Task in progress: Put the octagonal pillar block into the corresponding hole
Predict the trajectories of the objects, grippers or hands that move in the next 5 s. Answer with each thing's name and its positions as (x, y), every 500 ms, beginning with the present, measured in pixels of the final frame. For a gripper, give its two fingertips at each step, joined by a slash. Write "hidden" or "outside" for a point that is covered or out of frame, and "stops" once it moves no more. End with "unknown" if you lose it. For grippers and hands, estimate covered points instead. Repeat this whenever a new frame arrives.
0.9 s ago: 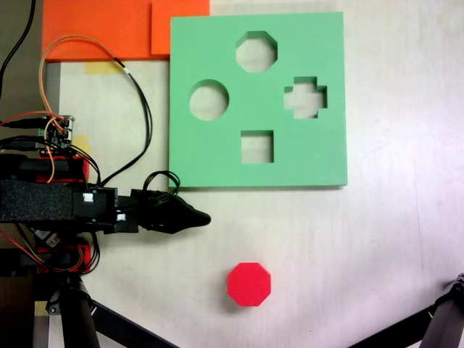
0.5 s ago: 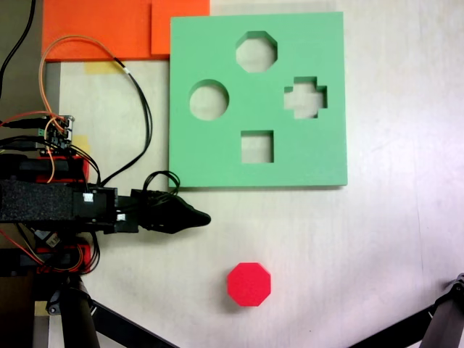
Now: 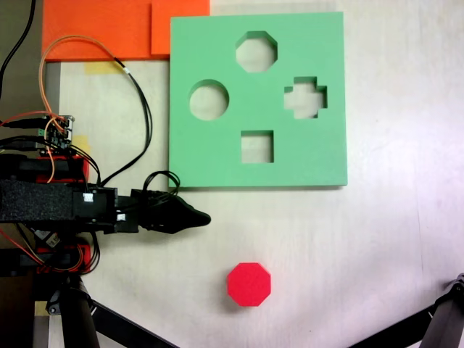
red octagonal pillar block: (249, 284) (249, 284) (249, 284) (249, 284) (249, 284) (249, 284) (249, 284) (249, 284) (249, 284) (249, 282) (233, 280)
black robot gripper: (209, 217)/(210, 220) (192, 225)/(195, 260) (194, 223)/(192, 264) (219, 244)/(211, 303) (245, 266)/(235, 336) (254, 266)/(243, 335) (255, 257)/(246, 326) (247, 253)/(236, 318) (251, 261)/(244, 328) (249, 260)/(245, 305) (233, 257)/(227, 302)

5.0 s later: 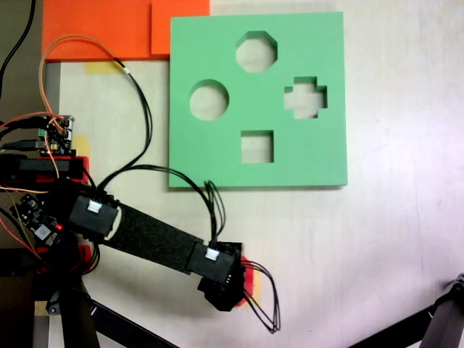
red octagonal pillar block: (233, 280) (211, 206) (207, 141) (230, 90) (241, 71) (252, 53) (256, 47) stops
black robot gripper: (233, 257)/(227, 302) (207, 184)/(200, 226) (201, 120)/(193, 161) (225, 70)/(216, 112) (235, 52)/(230, 93) (245, 34)/(243, 74) (250, 27)/(250, 69) (242, 21)/(248, 82) (203, 118)/(204, 165) (222, 209)/(223, 220) (213, 217)/(214, 220)

